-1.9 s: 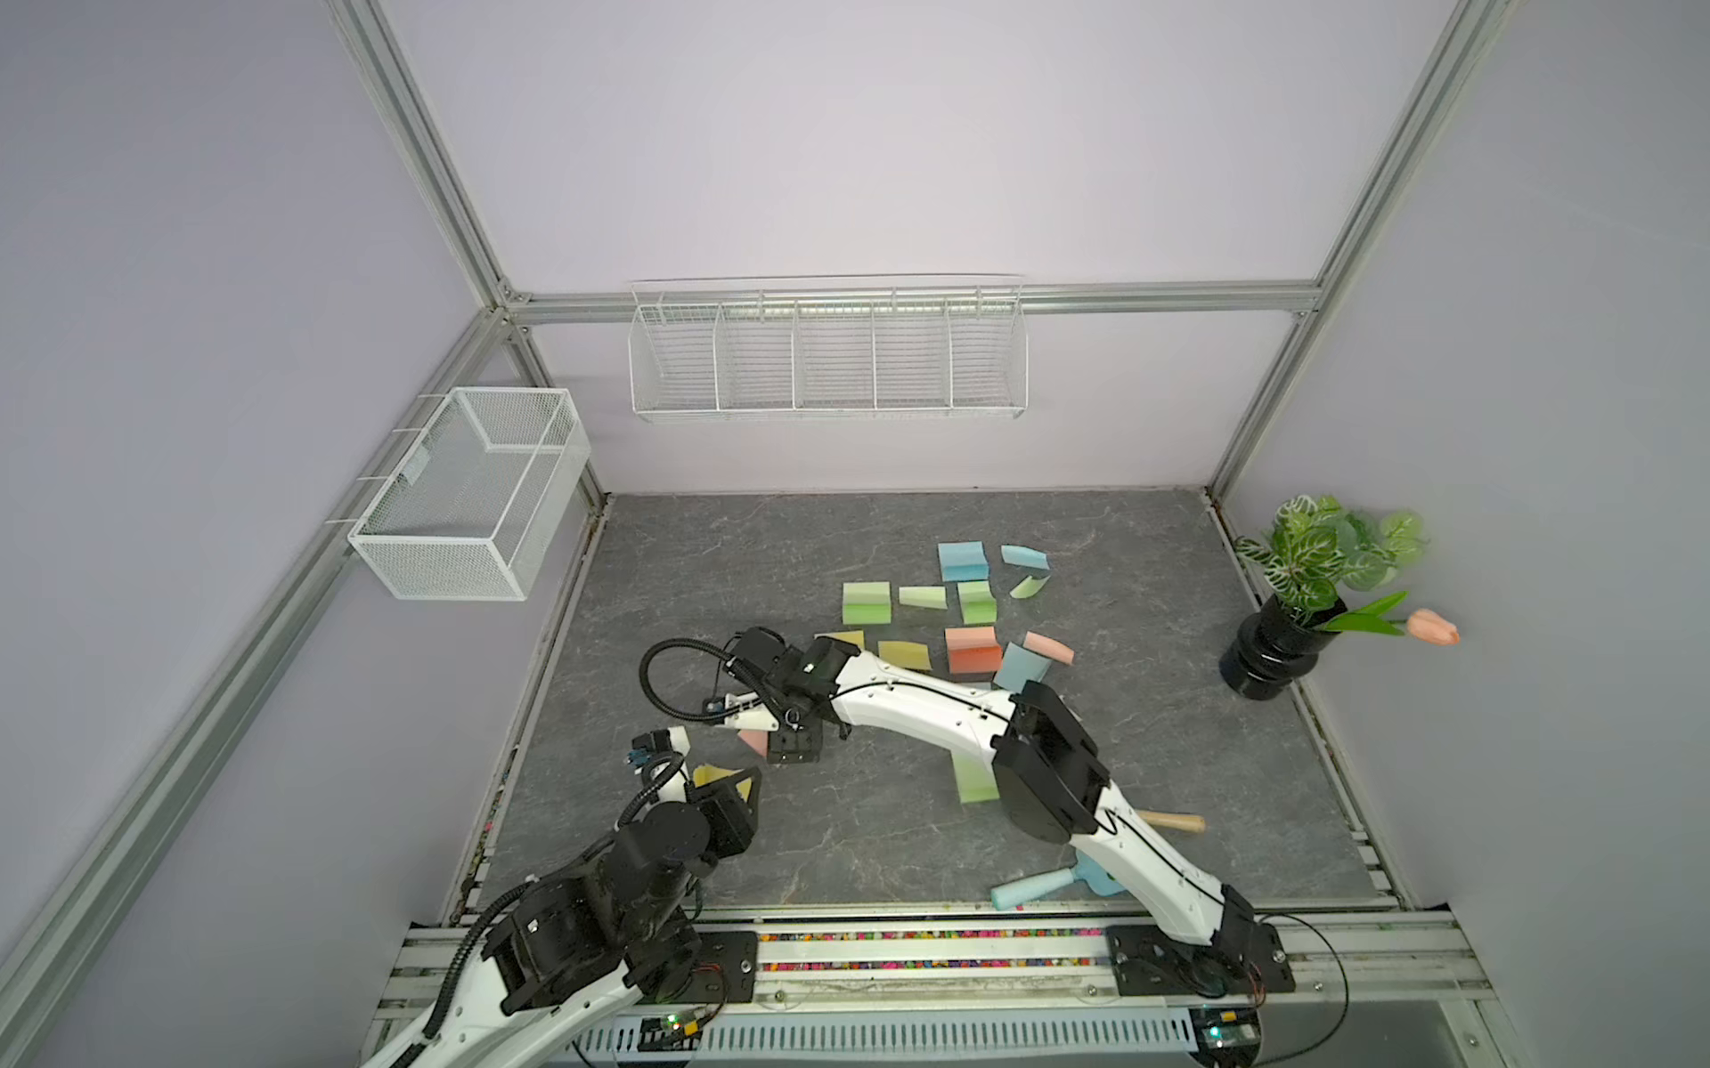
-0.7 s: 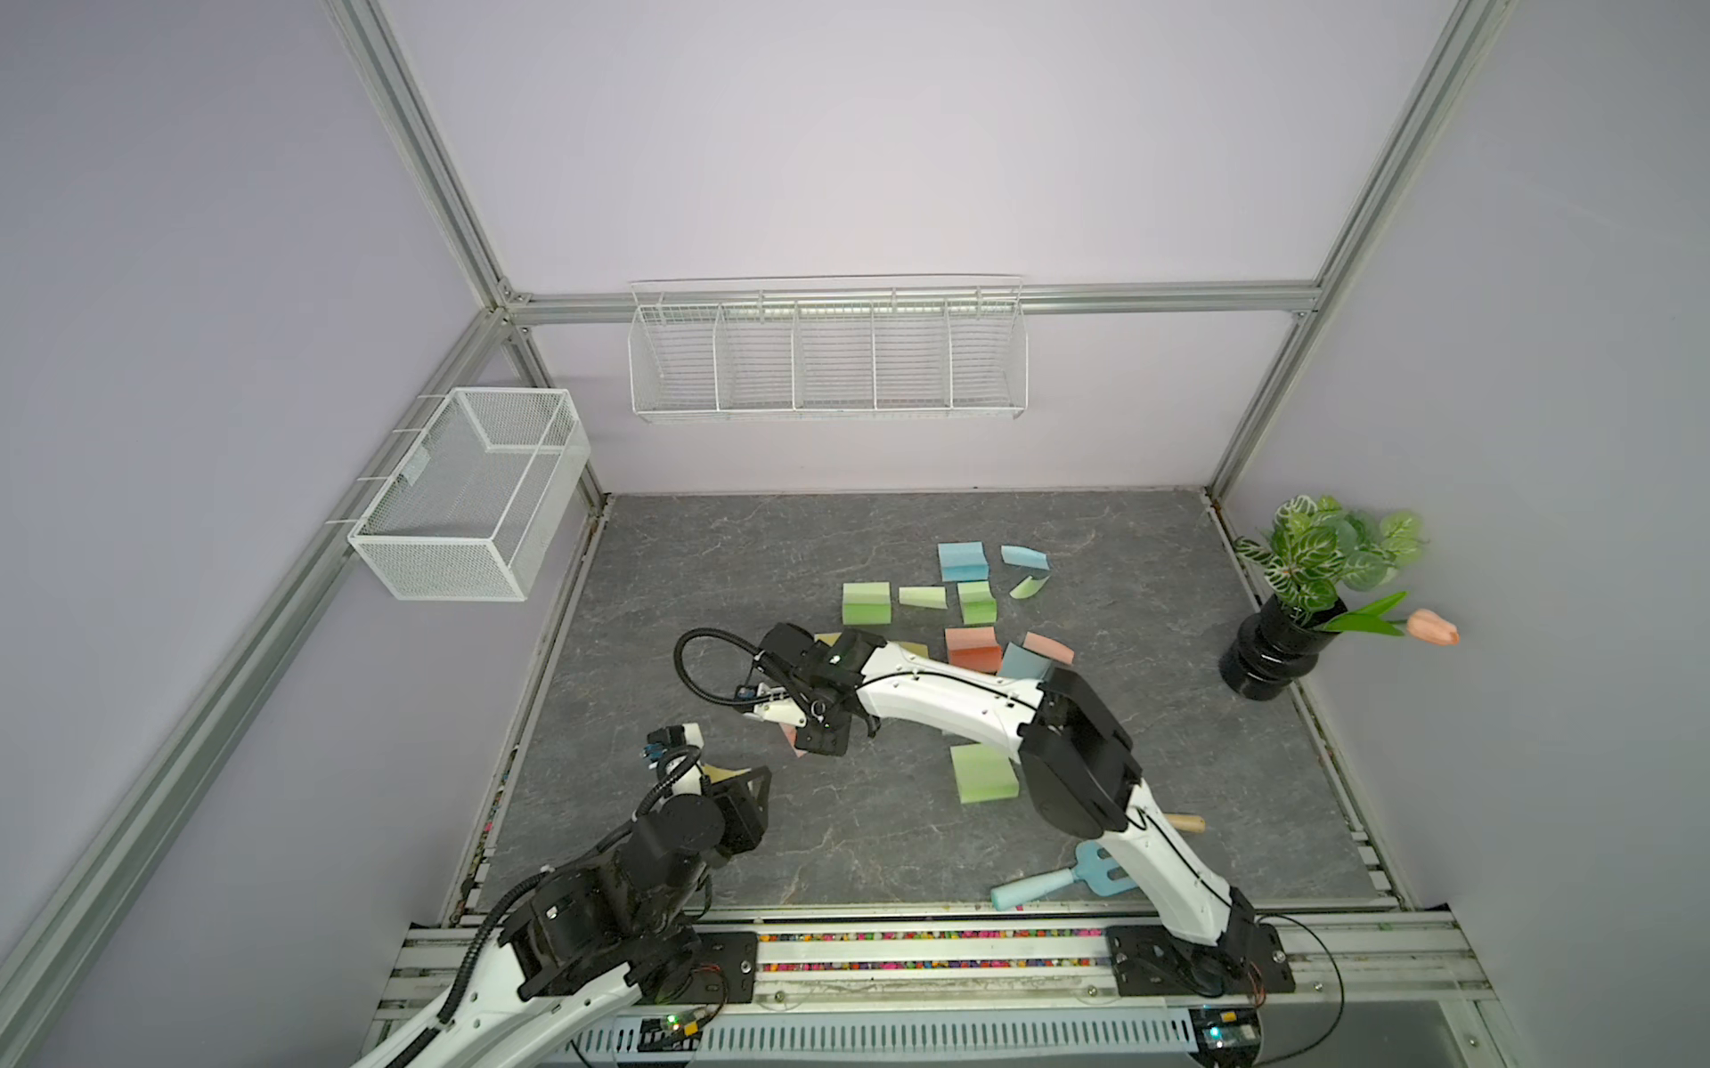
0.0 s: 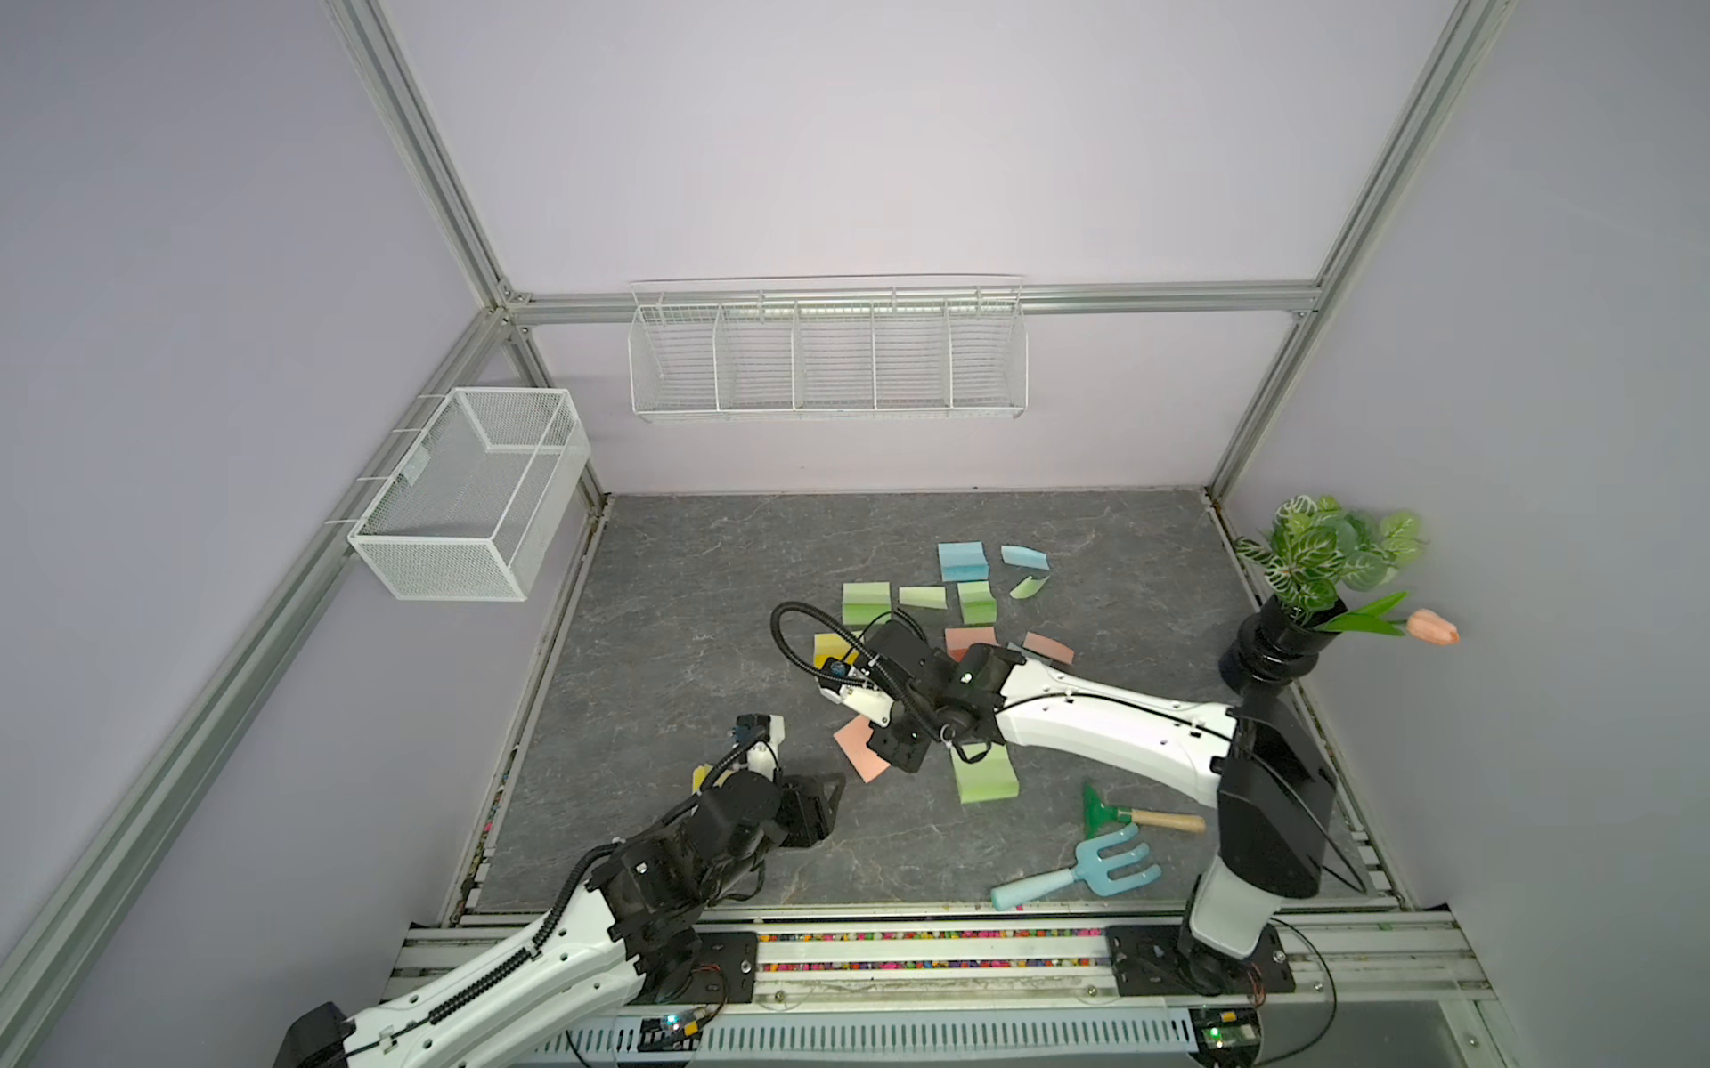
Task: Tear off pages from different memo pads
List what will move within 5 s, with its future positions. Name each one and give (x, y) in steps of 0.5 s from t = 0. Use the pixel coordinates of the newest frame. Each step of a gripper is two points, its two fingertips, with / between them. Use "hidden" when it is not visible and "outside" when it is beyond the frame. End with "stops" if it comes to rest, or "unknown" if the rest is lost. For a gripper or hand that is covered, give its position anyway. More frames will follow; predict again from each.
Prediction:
pink memo pad: (863, 748) (892, 776) (917, 799) (955, 817) (1005, 838) (1005, 838) (983, 850) (931, 864) (927, 865) stops
pink memo page: (863, 748) (892, 776) (917, 799) (955, 817) (1005, 838) (1005, 838) (983, 850) (931, 864) (927, 865) stops
robot's left gripper: (802, 780)/(843, 779) (845, 768)/(882, 781) (876, 783)/(904, 811) (896, 794)/(897, 795) (872, 783)/(874, 784) (844, 774)/(847, 774) (837, 776)/(840, 776) (815, 778)/(818, 778) (793, 784)/(797, 783) stops
robot's right gripper: (879, 732)/(880, 730) (902, 748)/(902, 745) (925, 774)/(925, 771) (925, 765)/(925, 762) (934, 739)/(949, 702) (997, 785)/(1053, 772) (969, 833)/(1024, 832) (852, 806)/(908, 801) (944, 829)/(1001, 795) (951, 889)/(984, 862) (946, 875)/(971, 858)

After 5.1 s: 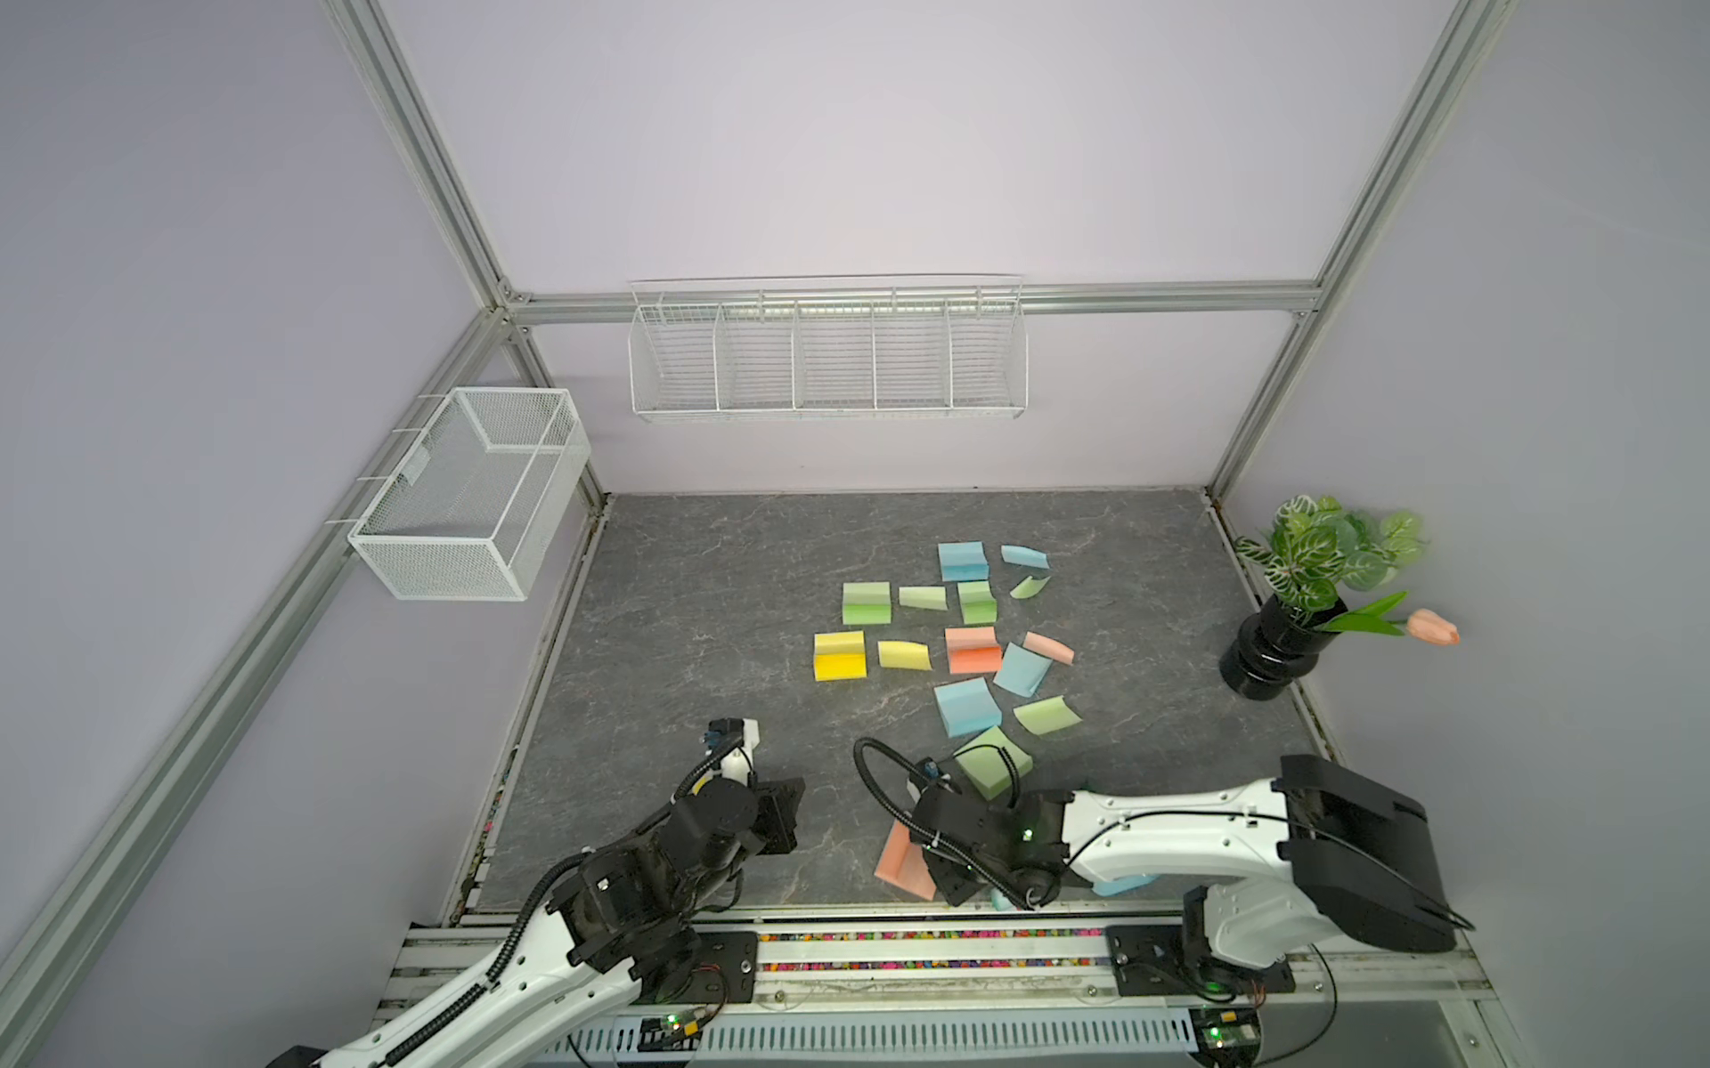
pink memo pad: (911, 860) (912, 853) (913, 846) (914, 844) (914, 844) (913, 845) (911, 851) (894, 838) (903, 832) (886, 809) (832, 781)
pink memo page: (911, 860) (912, 853) (913, 846) (914, 844) (914, 844) (913, 845) (911, 851) (894, 835) (907, 819) (919, 798) hidden
robot's left gripper: (798, 784)/(802, 784) (793, 786)/(797, 785) (838, 800)/(842, 800) (843, 803)/(846, 804) (838, 808)/(842, 809) (831, 811)/(835, 811) (824, 806)/(829, 807) (846, 802)/(871, 815) (880, 807)/(895, 827) (867, 786)/(870, 788) (797, 763)/(802, 763)
robot's right gripper: (930, 866)/(954, 849) (904, 798)/(919, 785) (928, 785)/(956, 754) (930, 852)/(957, 810) (918, 849)/(944, 807) (910, 846)/(930, 807) (909, 841)/(910, 838) (908, 811)/(908, 808) (924, 818)/(924, 814) (924, 757)/(925, 754) (898, 686)/(898, 683)

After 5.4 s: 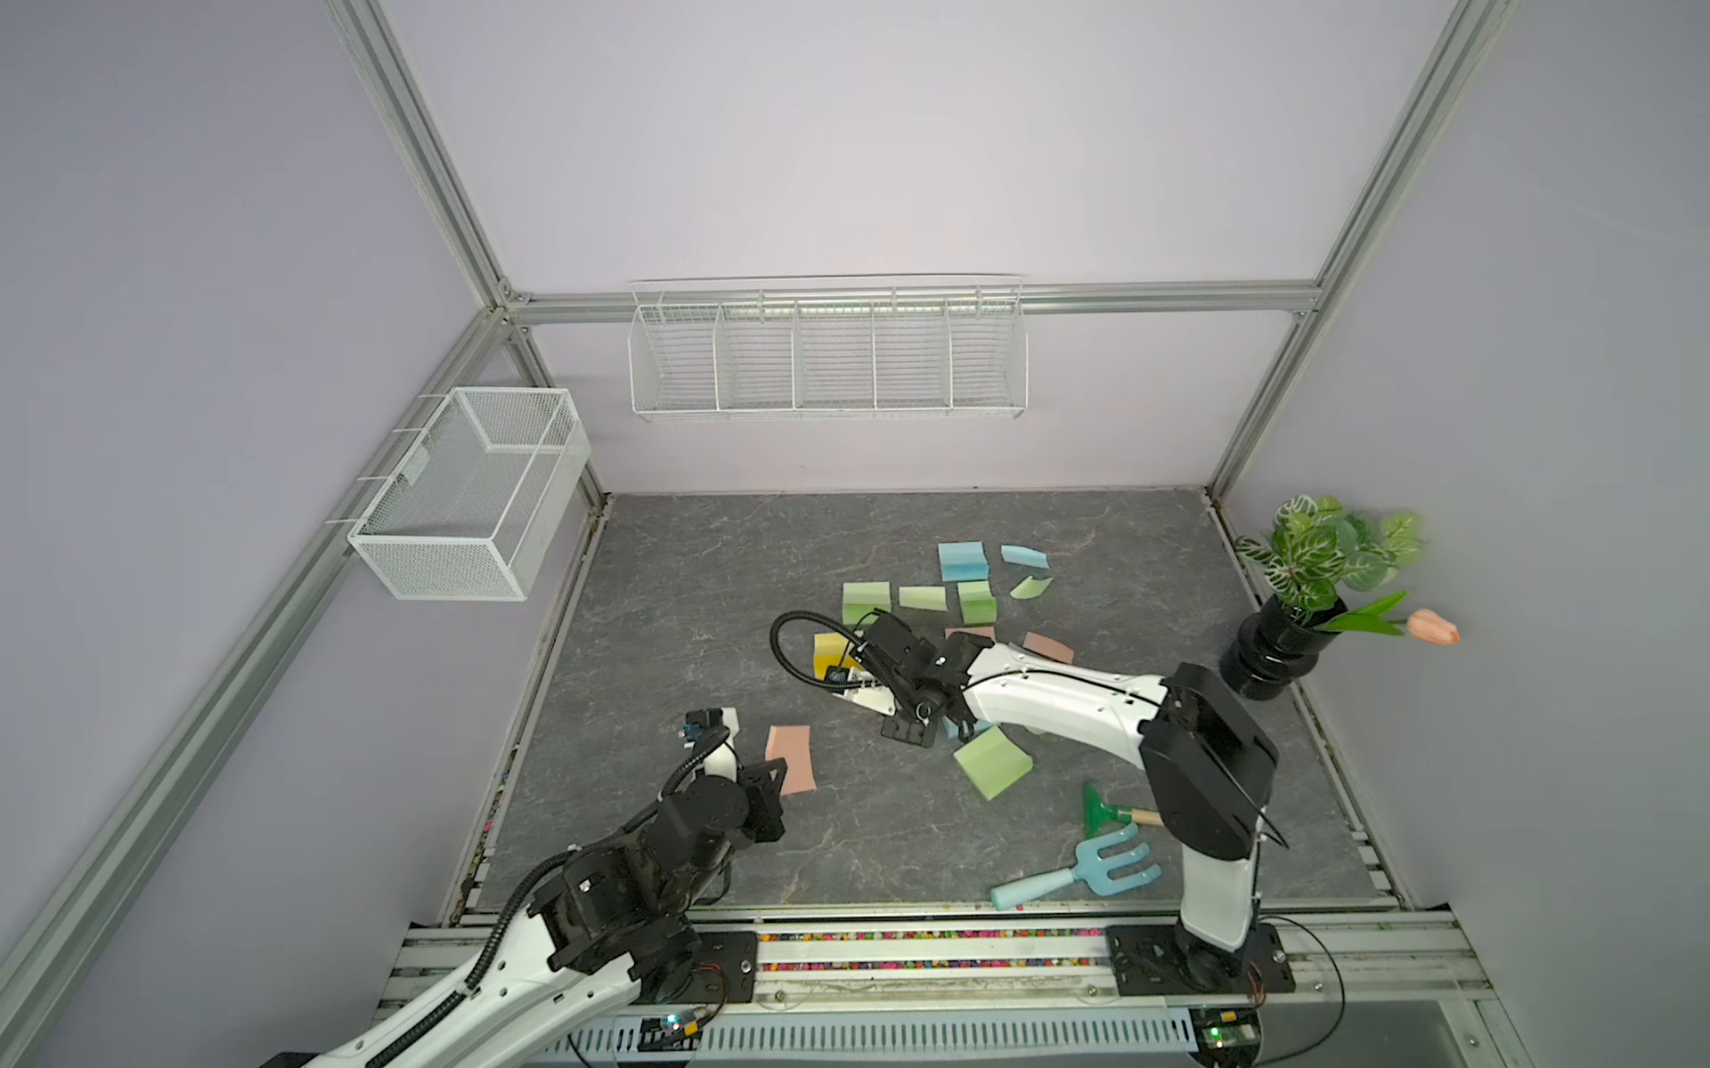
pink memo pad: (788, 758) (802, 740) (847, 718) (828, 726) stops
yellow memo pad: hidden hidden (721, 798) (721, 798) (721, 798) (778, 822) (887, 846) (883, 842) stops
yellow memo page: hidden hidden (721, 798) (721, 798) (721, 798) (778, 822) (887, 846) (883, 842) stops
robot's left gripper: (777, 766)/(781, 765) (788, 748)/(792, 747) (836, 723)/(840, 721) (757, 730)/(793, 715) (685, 776)/(722, 753) (742, 804)/(774, 786) (858, 800)/(890, 783) (789, 748)/(822, 729) (740, 744)/(776, 727) (736, 768)/(772, 754) (807, 812)/(835, 809)
robot's right gripper: (901, 710)/(903, 704) (901, 724)/(923, 681) (962, 715)/(1010, 669) (963, 719)/(1015, 675) (955, 724)/(1000, 686) (951, 728)/(995, 691) (970, 748)/(1019, 712) (952, 852)/(978, 824) (918, 845)/(934, 828) (885, 794)/(909, 774) (889, 792)/(920, 764)

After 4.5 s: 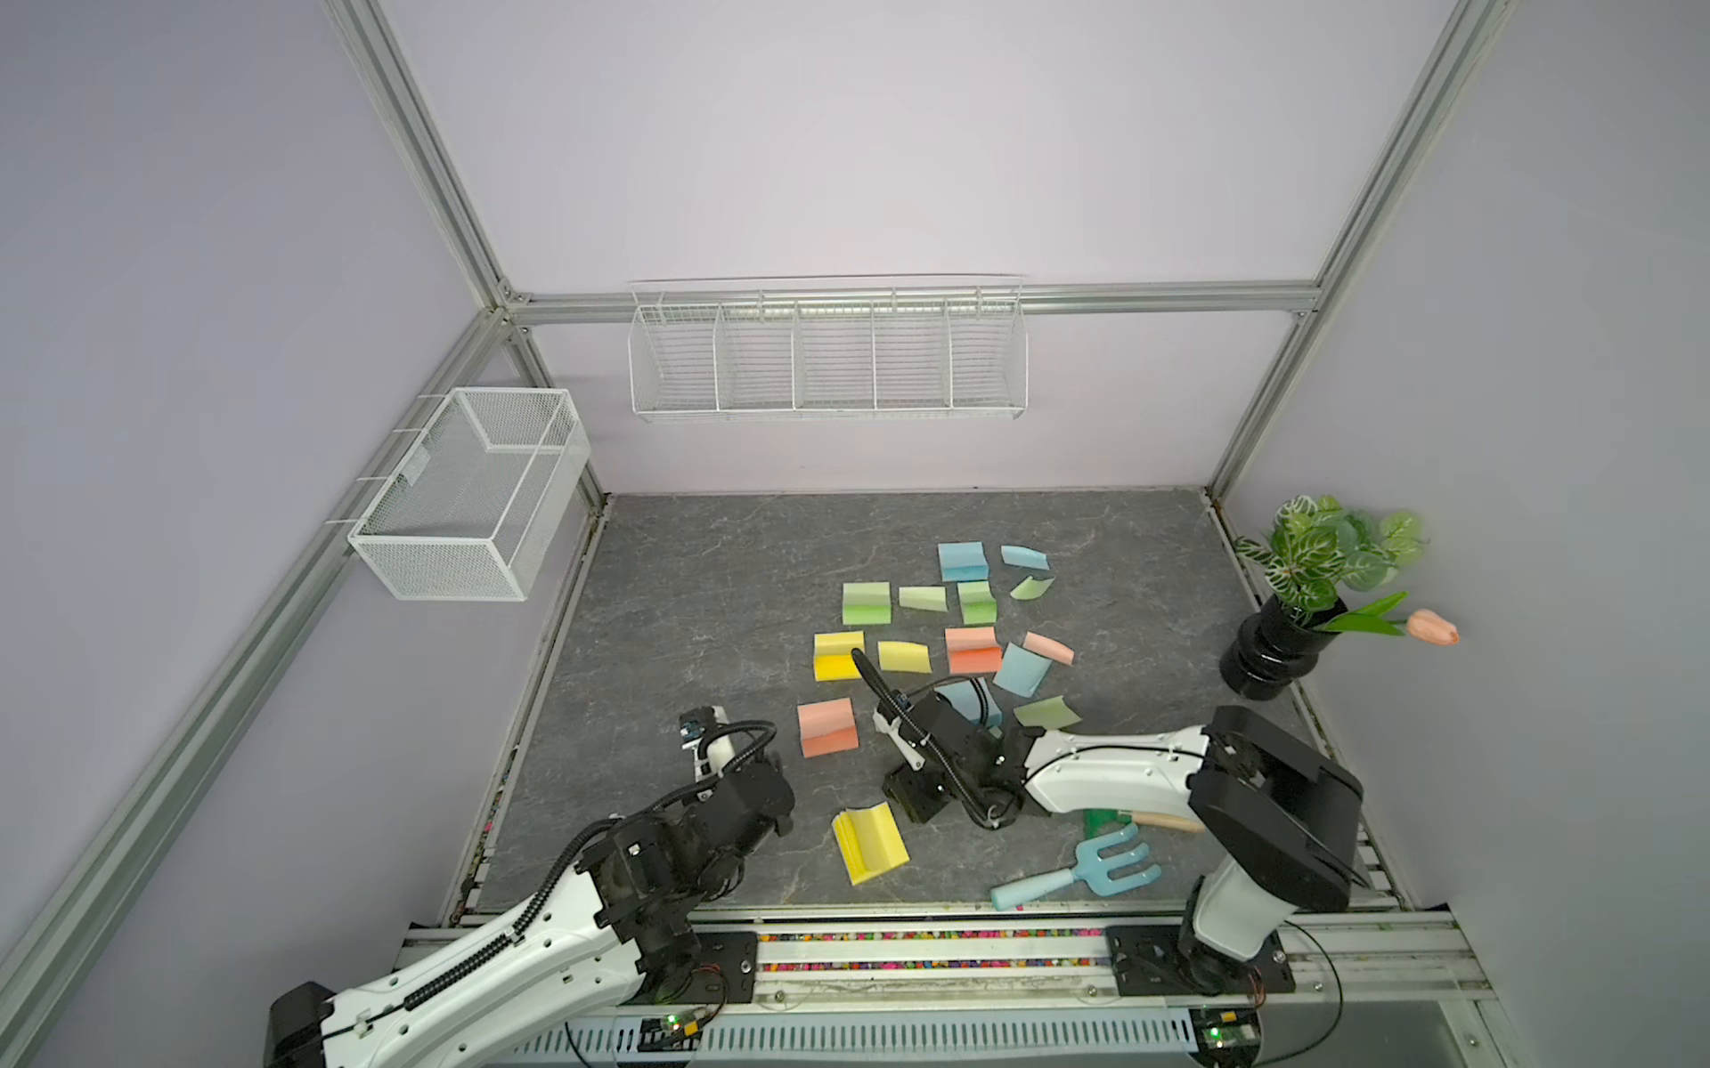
yellow memo pad: (868, 844) (871, 844) (873, 845) (875, 847) (876, 849) (876, 842) (882, 836) (924, 828) (944, 834) (943, 843) (932, 830)
yellow memo page: (868, 844) (871, 844) (873, 845) (875, 847) (876, 849) (876, 842) (882, 836) (924, 824) (942, 829) (944, 834) (957, 806)
robot's left gripper: (742, 770)/(777, 758) (809, 814)/(836, 810) (821, 813)/(847, 810) (826, 818)/(854, 815) (835, 819)/(865, 816) (838, 812)/(868, 809) (814, 805)/(844, 802) (847, 784)/(876, 801) (901, 820)/(922, 860) (915, 813)/(936, 854) (918, 814)/(922, 819)
robot's right gripper: (884, 792)/(910, 772) (889, 793)/(920, 766) (872, 819)/(904, 793) (863, 828)/(892, 808) (863, 830)/(891, 812) (875, 825)/(889, 816) (890, 813)/(892, 811) (934, 792)/(934, 789) (946, 815)/(946, 811) (949, 824)/(949, 821) (958, 795)/(958, 791)

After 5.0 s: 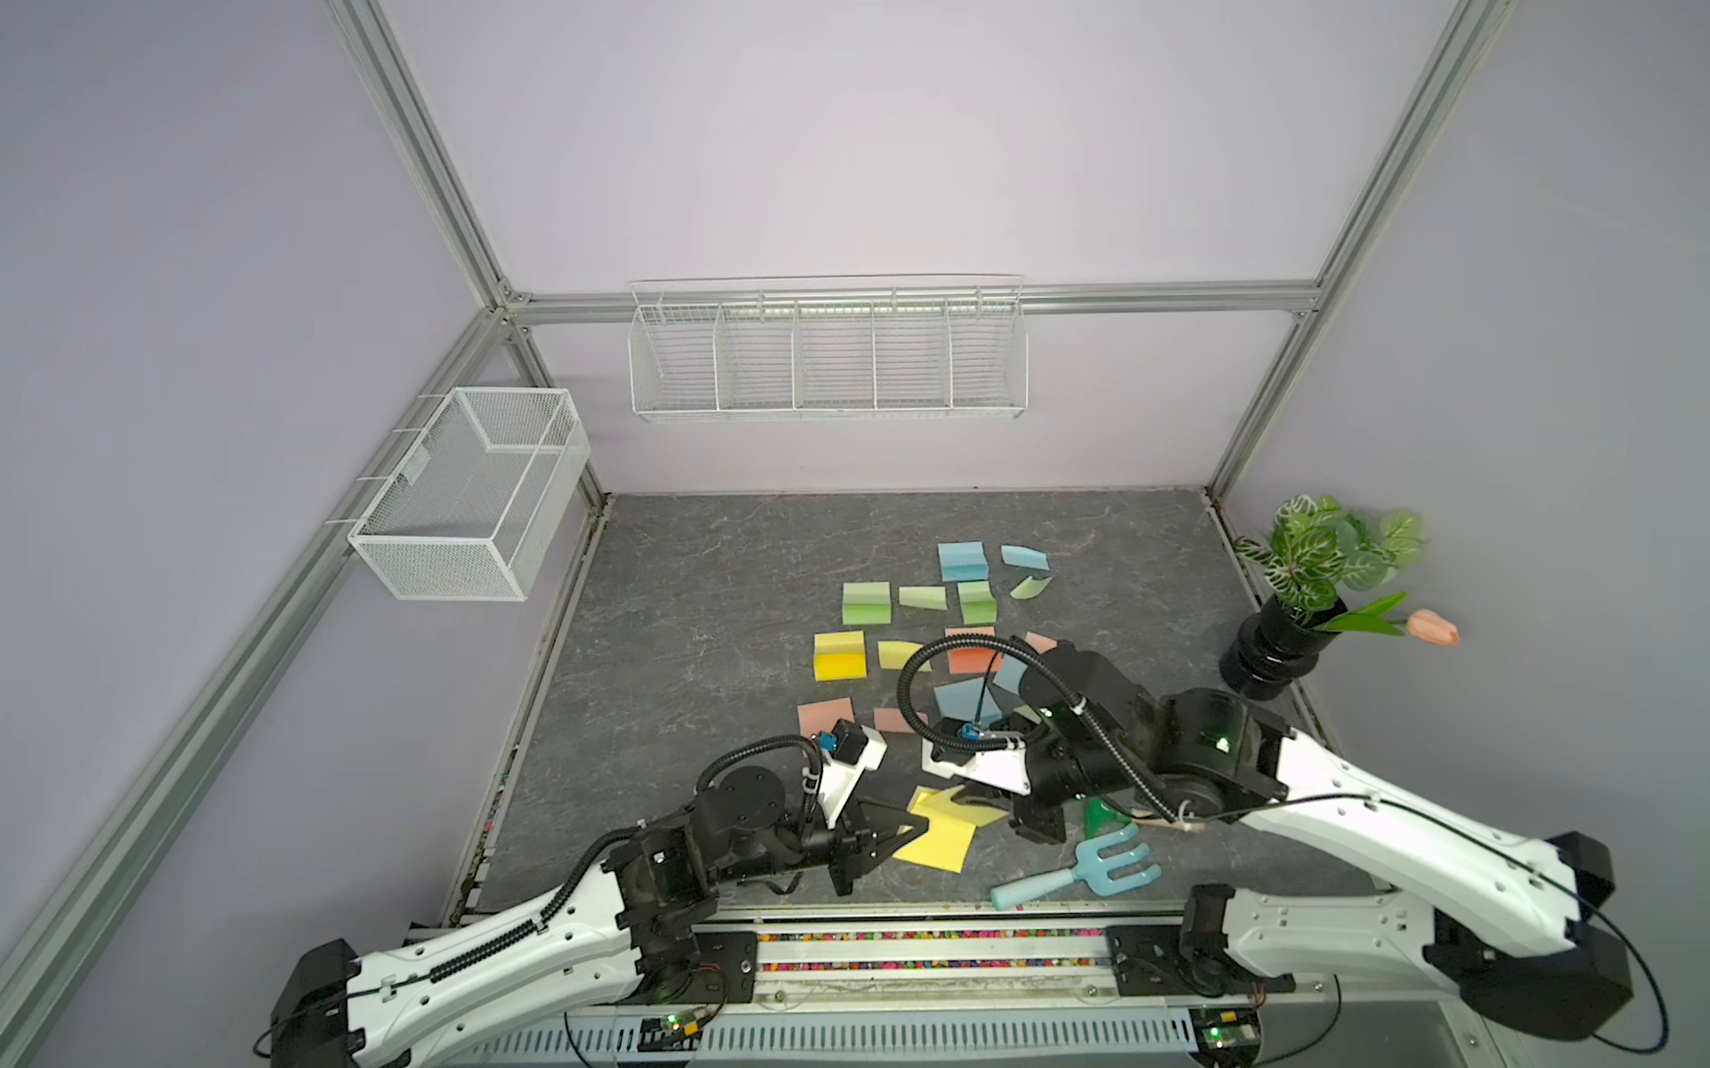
yellow memo pad: (938, 833) (849, 784) (769, 765) (759, 764) (836, 774) (868, 790) stops
yellow memo page: (957, 806) hidden hidden hidden (935, 777) stops
robot's left gripper: (920, 816)/(923, 821) (843, 778)/(849, 781) (749, 768)/(756, 767) (744, 768)/(750, 767) (821, 773)/(827, 773) (855, 788)/(864, 786) (766, 745)/(825, 733) (673, 687)/(754, 668) (594, 722)/(671, 689) (622, 646)/(691, 622) (627, 645)/(694, 624)
robot's right gripper: (956, 800)/(956, 796) (971, 734)/(972, 730) (942, 751)/(943, 748) (917, 802)/(921, 788) (943, 736)/(976, 695) (984, 732)/(1029, 695) (1014, 718)/(1079, 682) (1060, 730)/(1122, 712) (1024, 748)/(1080, 721) (989, 760)/(1040, 728) (1000, 744)/(1054, 714)

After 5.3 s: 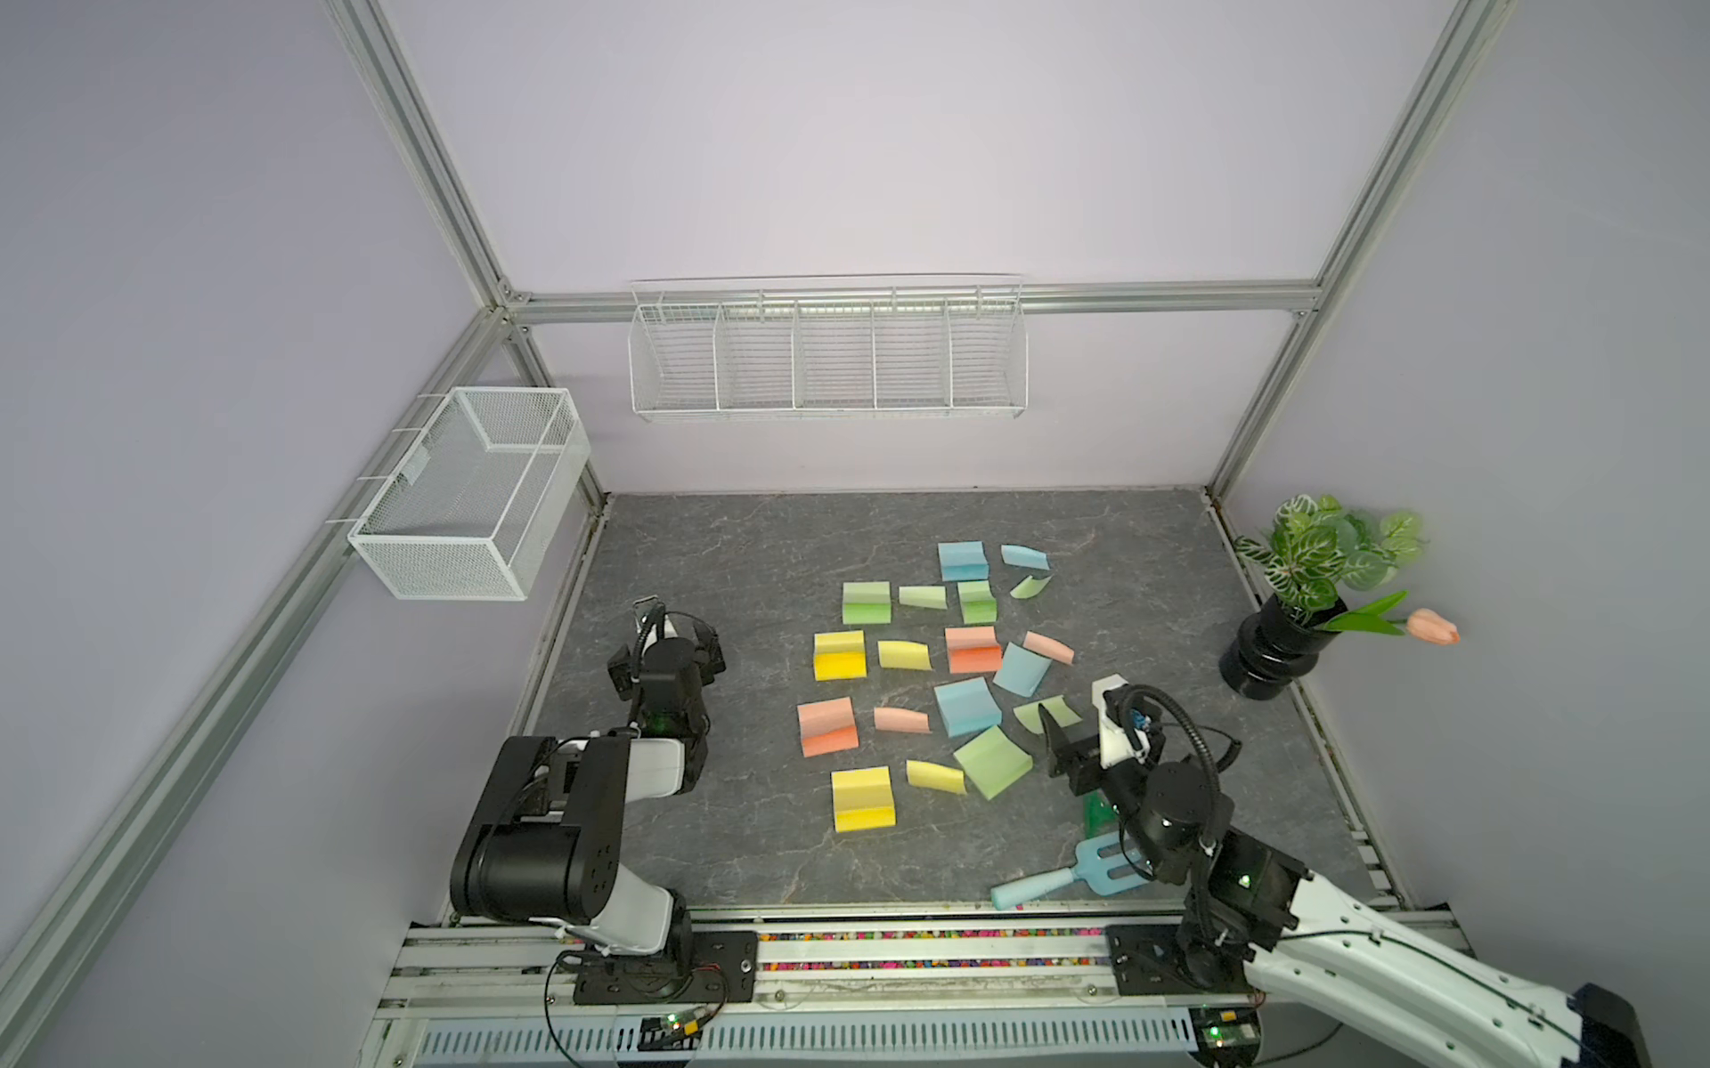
robot's right gripper: (1041, 707)/(1105, 685) (1100, 669)/(1165, 661) (1089, 646)/(1151, 641) (1096, 630)/(1157, 626) (1115, 649)/(1175, 649) (1120, 632)/(1179, 635) stops

